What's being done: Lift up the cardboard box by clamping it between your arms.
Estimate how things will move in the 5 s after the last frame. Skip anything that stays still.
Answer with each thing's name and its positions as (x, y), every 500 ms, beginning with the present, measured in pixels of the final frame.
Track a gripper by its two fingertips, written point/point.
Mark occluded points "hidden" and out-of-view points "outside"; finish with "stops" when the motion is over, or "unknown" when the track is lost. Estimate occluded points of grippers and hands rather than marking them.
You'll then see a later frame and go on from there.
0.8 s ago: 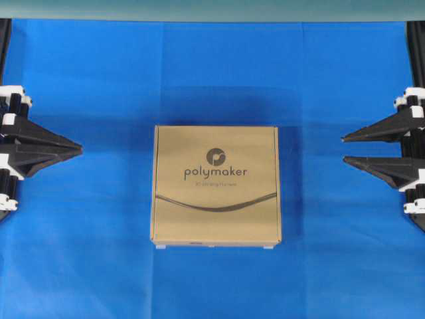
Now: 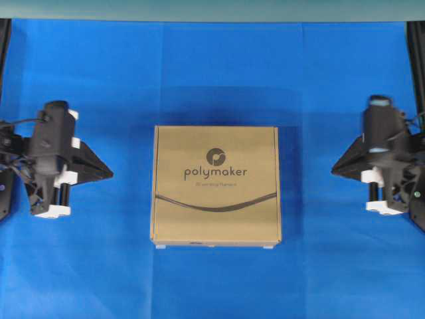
brown Polymaker cardboard box: (216, 186) (216, 186) (216, 186) (216, 186) (216, 186) (214, 182) (214, 165) (216, 142) (220, 126) (220, 135) (218, 150)
left gripper: (113, 173)/(113, 176) (117, 165)/(117, 191) (132, 161)/(131, 195) (151, 161)/(150, 196) (159, 161)/(158, 196) (156, 155)/(154, 192) (145, 132)/(143, 174) (132, 100)/(129, 149) (127, 77)/(122, 131) (131, 85)/(127, 138) (140, 111)/(137, 157)
right gripper: (331, 170)/(331, 173) (327, 162)/(328, 188) (307, 161)/(309, 195) (282, 162)/(283, 197) (271, 162)/(273, 197) (273, 158)/(274, 194) (284, 136)/(285, 178) (302, 107)/(303, 156) (320, 85)/(320, 139) (314, 95)/(314, 148) (297, 117)/(298, 163)

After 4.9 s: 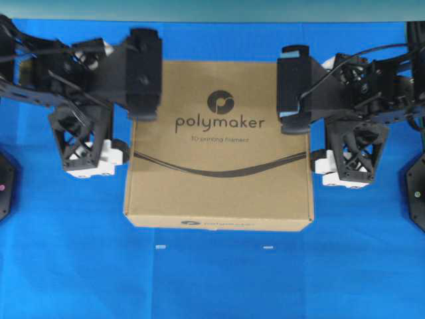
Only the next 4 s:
brown Polymaker cardboard box: (220, 146) (214, 162) (210, 175) (214, 182) (215, 185) stops
left gripper: (139, 105)/(136, 152) (143, 127)/(141, 170) (148, 147)/(147, 185) (155, 156)/(154, 191) (158, 159)/(157, 194) (160, 160)/(159, 195) (160, 160)/(159, 196) (141, 158)/(139, 193) (130, 153)/(130, 189)
right gripper: (301, 112)/(303, 159) (285, 132)/(286, 174) (271, 149)/(273, 187) (272, 157)/(273, 192) (271, 161)/(272, 196) (272, 162)/(273, 197) (274, 162)/(275, 197) (291, 159)/(290, 194) (306, 154)/(303, 187)

